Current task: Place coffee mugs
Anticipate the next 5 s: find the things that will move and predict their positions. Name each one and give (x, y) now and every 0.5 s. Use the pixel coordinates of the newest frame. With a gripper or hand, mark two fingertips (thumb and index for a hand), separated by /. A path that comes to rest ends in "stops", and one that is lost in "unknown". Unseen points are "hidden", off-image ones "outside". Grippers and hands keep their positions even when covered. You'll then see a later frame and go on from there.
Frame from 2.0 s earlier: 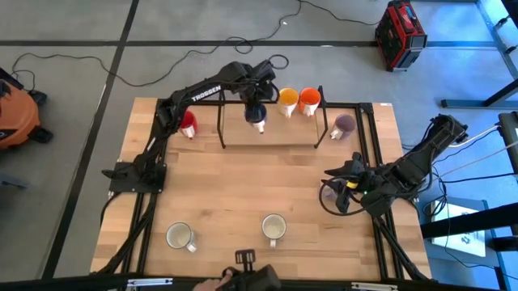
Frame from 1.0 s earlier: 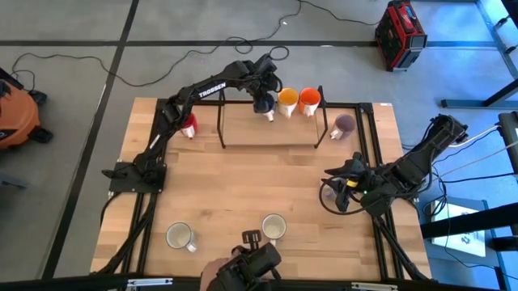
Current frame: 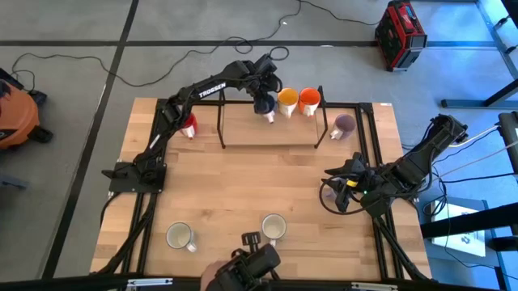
operator's hand: (236, 256)/(227, 264) (236, 255)/(227, 264) (237, 254)/(228, 262) (236, 253)/(227, 261) (234, 252)/(226, 260) (240, 263)/(229, 271) (244, 271)/(231, 279) outside outside outside outside
robot's left gripper: (266, 97)/(266, 97) (266, 96)/(266, 98) (267, 93)/(268, 97) (267, 93)/(268, 96) (267, 89)/(268, 93) (271, 83)/(272, 87) (282, 93)/(283, 97) (277, 134)/(276, 139) (258, 139)/(258, 144) (224, 126)/(226, 131) (193, 115)/(197, 119)
robot's right gripper: (322, 179)/(325, 172) (322, 179)/(325, 173) (322, 179)/(325, 173) (321, 179)/(325, 173) (321, 179)/(325, 173) (321, 179)/(325, 173) (321, 179)/(324, 172) (315, 187)/(313, 179) (334, 160)/(330, 149) (305, 176)/(304, 168) (302, 175)/(302, 168)

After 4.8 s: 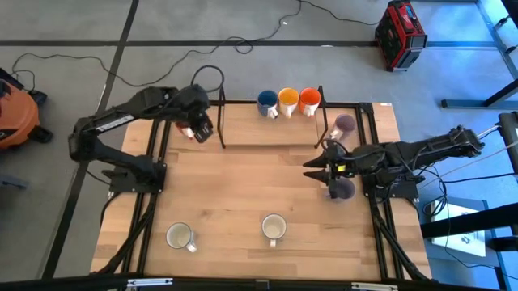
red mug with white handle: (187, 124) (187, 124) (187, 124) (187, 124) (186, 121) (187, 103) (213, 81) (225, 84) (235, 93) (241, 99) (242, 101)
robot's left gripper: (201, 118)/(204, 121) (191, 119)/(196, 124) (192, 120)/(198, 125) (195, 127)/(198, 130) (196, 128)/(196, 128) (197, 105)/(197, 106) (213, 81)/(214, 82) (243, 86)/(243, 87) (246, 100)/(247, 101) (247, 105)/(247, 105) (250, 110)/(250, 111)

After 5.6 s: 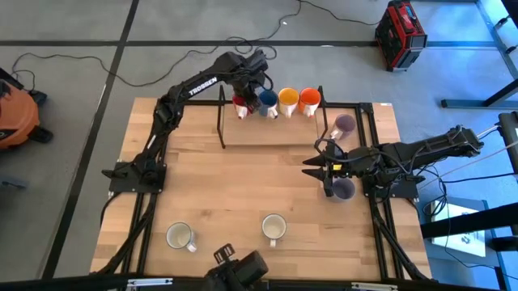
robot's left gripper: (249, 100)/(252, 104) (259, 96)/(261, 102) (272, 136)/(272, 144) (271, 176)/(269, 184) (238, 170)/(236, 178) (211, 173)/(210, 180) (235, 198)/(232, 205) (266, 217)/(265, 225) (276, 214)/(277, 222) (275, 213)/(276, 220) (271, 215)/(271, 217)
robot's right gripper: (302, 170)/(303, 163) (302, 170)/(303, 163) (301, 172)/(302, 165) (301, 173)/(303, 164) (283, 182)/(284, 170) (257, 196)/(260, 184) (269, 223)/(272, 209) (302, 246)/(305, 232) (312, 255)/(315, 240) stops

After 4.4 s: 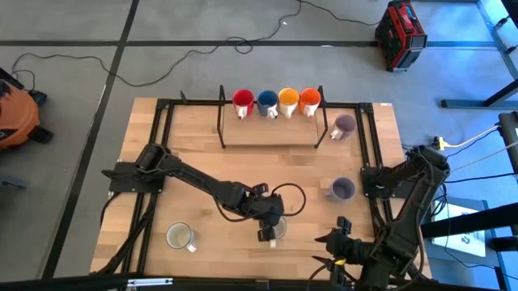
white mug with blue pattern: (274, 229) (271, 227) (268, 228) (258, 197) (249, 166) (240, 135) (240, 132) (240, 128) (240, 128) hidden hidden
robot's left gripper: (275, 212)/(276, 219) (270, 214)/(271, 219) (270, 214)/(270, 215) (258, 186)/(258, 187) (246, 142)/(246, 143) (240, 121)/(240, 122) (239, 122)/(239, 123) (240, 116)/(240, 117) (241, 117)/(241, 119) (237, 108)/(239, 115) (247, 116)/(248, 123)
robot's right gripper: (312, 256)/(315, 241) (312, 255)/(315, 240) (311, 254)/(314, 239) (306, 246)/(310, 231) (295, 225)/(301, 212) (291, 218)/(298, 206) (291, 217)/(298, 205) (291, 215)/(298, 204) (291, 215)/(298, 204) (291, 216)/(298, 205) (296, 217)/(303, 205)

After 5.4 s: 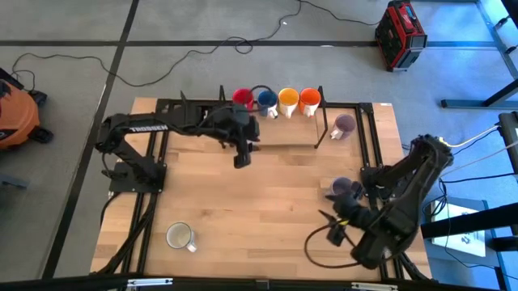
white mug with dark pattern: (180, 237) (180, 237) (180, 237) (180, 237) (183, 236) (196, 233) (212, 221) (244, 173) (270, 134) (267, 131) (265, 129)
robot's left gripper: (260, 142)/(260, 149) (254, 171)/(256, 179) (212, 200)/(216, 210) (173, 224)/(179, 233) (171, 223)/(178, 231) (180, 228)/(181, 230) (213, 210)/(213, 210) (252, 154)/(252, 155) (266, 120)/(266, 120) stops
robot's right gripper: (318, 210)/(324, 198) (324, 212)/(326, 200) (322, 219)/(323, 207) (322, 219)/(323, 207) (322, 219)/(323, 207) (321, 217)/(323, 205) (321, 217)/(323, 204) (314, 200)/(318, 188) (314, 178)/(320, 169) (318, 175)/(324, 166) (320, 175)/(326, 165)

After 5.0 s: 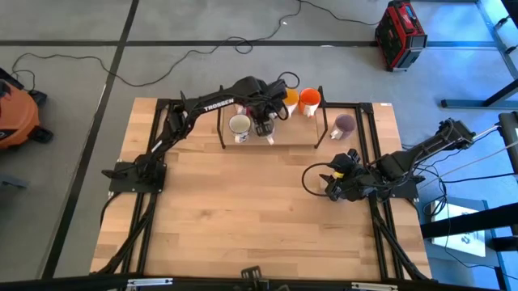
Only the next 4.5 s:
robot's left gripper: (262, 119)/(263, 120) (264, 116)/(265, 120) (266, 109)/(267, 115) (273, 122)/(274, 128) (249, 127)/(250, 134) (233, 121)/(235, 128) stops
robot's right gripper: (320, 175)/(326, 165) (320, 174)/(326, 165) (320, 176)/(326, 166) (327, 155)/(333, 144) (341, 123)/(351, 118) (349, 118)/(360, 115) (349, 129)/(360, 126) (348, 131)/(358, 130) (350, 131)/(352, 131) (355, 128)/(356, 128)

